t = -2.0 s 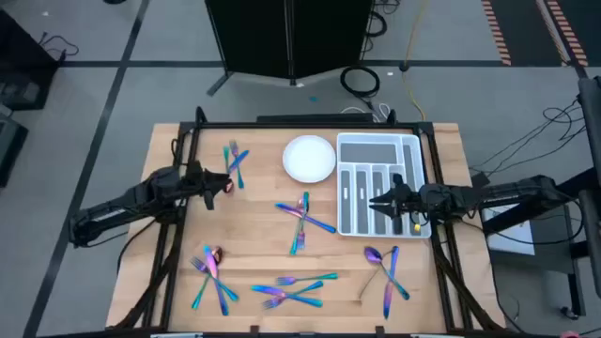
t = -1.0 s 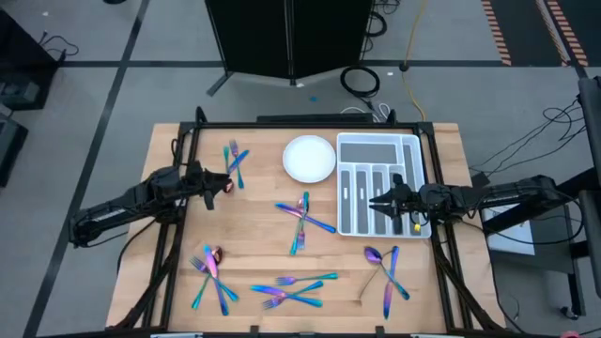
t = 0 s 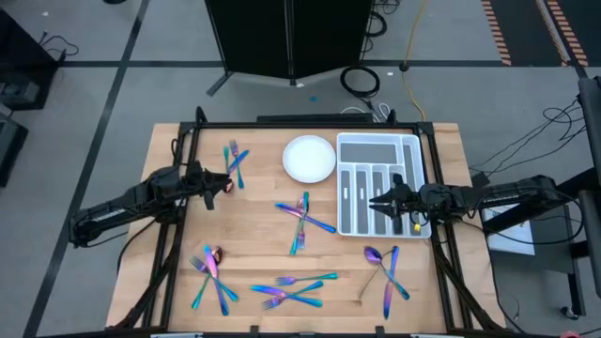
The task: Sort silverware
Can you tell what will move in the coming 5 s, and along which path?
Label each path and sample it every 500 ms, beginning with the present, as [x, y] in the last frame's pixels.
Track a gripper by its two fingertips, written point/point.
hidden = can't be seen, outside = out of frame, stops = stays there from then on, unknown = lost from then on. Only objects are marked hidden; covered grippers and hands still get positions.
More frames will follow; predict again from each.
robot's left gripper: [231, 177]/[232, 181] [231, 177]/[232, 181] [231, 175]/[233, 178] [230, 168]/[230, 171] [236, 150]/[237, 153] [266, 147]/[268, 150] [285, 169]/[288, 173] [227, 178]/[233, 180] [224, 164]/[230, 165] stops
robot's right gripper: [369, 206]/[369, 201] [369, 206]/[369, 201] [368, 198]/[369, 194] [372, 185]/[372, 181] [370, 164]/[371, 158] [356, 163]/[357, 157] [350, 165]/[351, 159] [329, 173]/[330, 168] [319, 172]/[321, 167] [321, 175]/[323, 170] [322, 176]/[324, 171]

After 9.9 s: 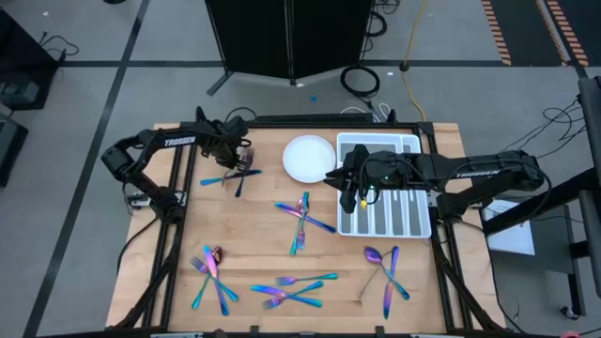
iridescent spoon: [234, 168] [236, 170] [236, 170] [236, 171] [238, 165] [258, 166] [278, 166] [297, 164] [311, 162] [318, 165] [318, 167]
robot's left gripper: [233, 167]/[233, 167] [233, 168]/[235, 169] [231, 171]/[236, 173] [230, 174]/[233, 176] [236, 167]/[236, 167] [254, 169]/[254, 169] [292, 168]/[292, 168] [305, 169]/[305, 169] [310, 170]/[310, 170] [304, 145]/[303, 143] [305, 164]/[307, 159]
robot's right gripper: [324, 180]/[326, 175] [324, 180]/[326, 175] [324, 180]/[326, 175] [325, 181]/[326, 176] [325, 185]/[327, 180] [324, 184]/[325, 179] [322, 177]/[325, 170] [306, 162]/[312, 146] [308, 157]/[309, 152] [312, 157]/[312, 157] [314, 172]/[314, 172]

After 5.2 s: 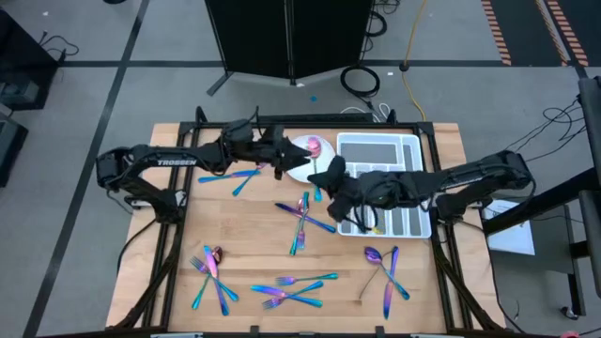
iridescent spoon: [316, 167] [310, 159] [309, 159] [309, 151] [300, 127] [327, 180] [345, 196] stops
robot's left gripper: [311, 161]/[312, 155] [316, 164]/[315, 158] [316, 160]/[316, 156] [314, 146]/[314, 146] [305, 128]/[305, 128] [333, 186]/[333, 186] [352, 198]/[352, 198] [349, 194]/[349, 194] stops
robot's right gripper: [308, 177]/[308, 177] [302, 167]/[302, 167] [303, 166]/[303, 166] [309, 162]/[310, 157] [365, 165]/[371, 153] [375, 170]/[381, 159] stops

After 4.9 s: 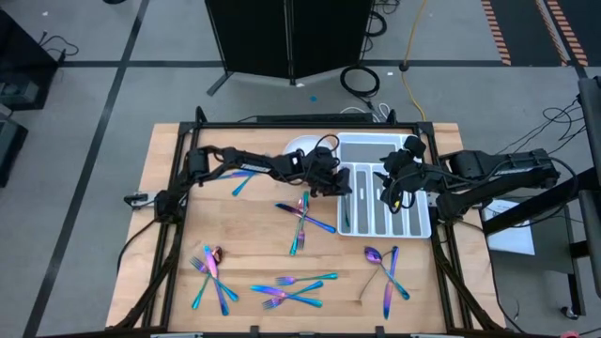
robot's left gripper: [346, 194]/[352, 192] [345, 195]/[352, 193] [347, 186]/[353, 186] [290, 166]/[295, 172] [246, 198]/[250, 205] [212, 235]/[219, 239] [199, 271]/[207, 276] [201, 275]/[209, 280] [204, 277]/[212, 283] [206, 280]/[210, 284] [207, 281]/[207, 281]
robot's right gripper: [374, 172]/[380, 161] [373, 172]/[379, 160] [373, 172]/[379, 160] [363, 176]/[368, 164] [341, 187]/[345, 175] [317, 197]/[321, 185] [326, 208]/[327, 195] stops

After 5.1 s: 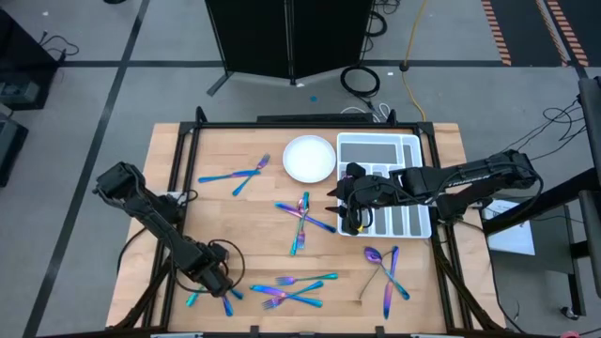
iridescent spoon: [208, 278] [207, 275] [213, 272] [237, 264] [237, 271] [237, 272] [237, 272] [237, 272] [237, 272] [237, 269] [266, 246]
iridescent knife: [220, 281] [228, 279] stops
iridescent fork: [220, 277] [234, 269] [241, 266] stops
robot's left gripper: [207, 280]/[207, 280] [200, 280]/[200, 280] [213, 270]/[213, 270] [229, 250]/[229, 250] [244, 264]/[244, 266] [242, 266]/[242, 275] [239, 268]/[240, 277] [239, 268]/[239, 277] [239, 269]/[240, 274] [239, 273]/[239, 273] [271, 243]/[271, 243]
robot's right gripper: [326, 207]/[328, 195] [326, 208]/[328, 196] [331, 214]/[332, 202] [332, 214]/[335, 203] [332, 215]/[335, 204] [334, 223]/[336, 211] [334, 223]/[336, 211] [334, 223]/[336, 211] [334, 223]/[336, 211] [334, 223]/[336, 211] [339, 213]/[342, 202]

